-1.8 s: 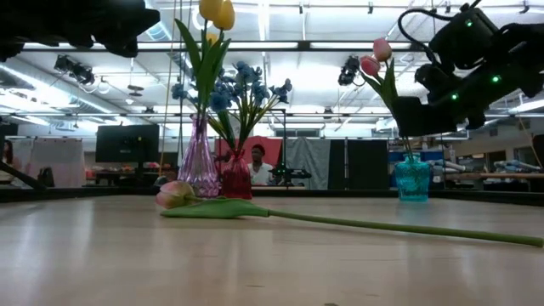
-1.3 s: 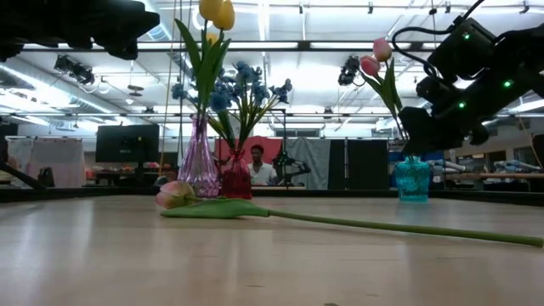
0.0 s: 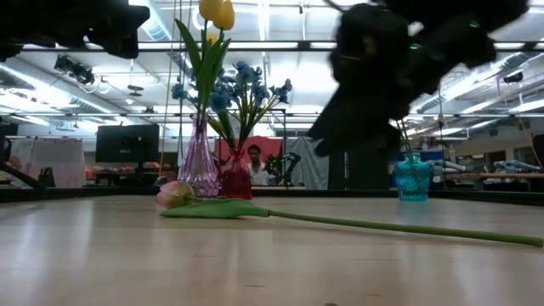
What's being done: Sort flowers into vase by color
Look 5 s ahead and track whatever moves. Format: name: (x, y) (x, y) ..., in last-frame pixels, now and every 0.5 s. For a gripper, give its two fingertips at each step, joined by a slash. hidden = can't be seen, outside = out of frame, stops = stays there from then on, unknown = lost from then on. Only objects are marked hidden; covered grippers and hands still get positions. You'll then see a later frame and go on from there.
pale pink tulip: (306, 218) (306, 218) (306, 218) (306, 218) (305, 217) (323, 198) (389, 140) (429, 101) (427, 92) (426, 82) (410, 82)
robot's right gripper: (310, 135)/(316, 152) (267, 156)/(279, 165) (261, 193)/(271, 194) (258, 195)/(269, 193) (287, 223)/(294, 220) (296, 232)/(296, 231) (349, 148)/(349, 148) (476, 113)/(476, 113) (520, 128)/(520, 127) (442, 94)/(442, 94) (418, 80)/(418, 80)

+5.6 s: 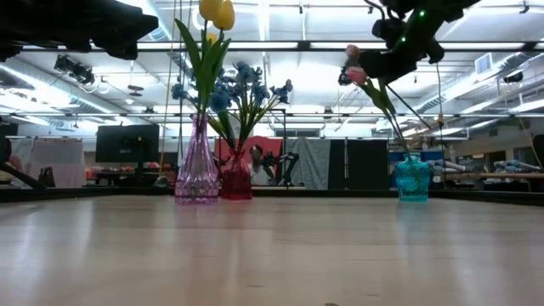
pale pink tulip: (385, 84) (389, 88) (394, 97) (393, 109) (391, 112) (385, 110) (377, 109) (375, 104) (381, 103) (375, 105) (369, 106)
deep pink tulip: (389, 122) (389, 122) (389, 122) (391, 121) (389, 121) (381, 119) (372, 116) (369, 111) (378, 105) (390, 104) (398, 105)
pink tulip: (391, 116) (393, 115) (394, 115) (395, 115) (392, 114) (383, 111) (375, 108) (372, 104) (380, 100) (389, 101) (396, 102)
teal glass vase: (412, 178) (412, 178) (412, 178) (417, 178) (415, 178) (406, 178) (400, 178) (397, 178) (387, 178) (382, 178) (380, 178)
robot's left gripper: (156, 22)/(142, 15) (156, 27)/(142, 21) (159, 30)/(147, 25) (159, 30)/(147, 25) (159, 25)/(147, 20) (160, 25)/(148, 20) (160, 25)/(148, 20) (161, 23)/(151, 19) (165, 26)/(158, 20) (165, 17)/(158, 11) outside
robot's right gripper: (384, 85)/(384, 85) (388, 89)/(388, 89) (395, 100)/(395, 100) (393, 114)/(394, 114) (391, 114)/(391, 115) (386, 115)/(387, 115) (380, 118)/(381, 118) (379, 123)/(382, 123) (383, 120)/(391, 122) (386, 122)/(394, 125) (399, 115)/(404, 120)

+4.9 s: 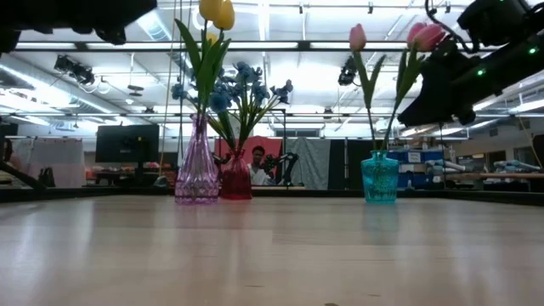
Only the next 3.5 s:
robot's left gripper: (156, 3)/outside outside (116, 4)/outside (115, 24)/(103, 16) (117, 45)/(106, 40) stops
robot's right gripper: (398, 121)/(405, 125) (407, 101)/(411, 108) (426, 83)/(427, 93) (421, 81)/(420, 94) stops

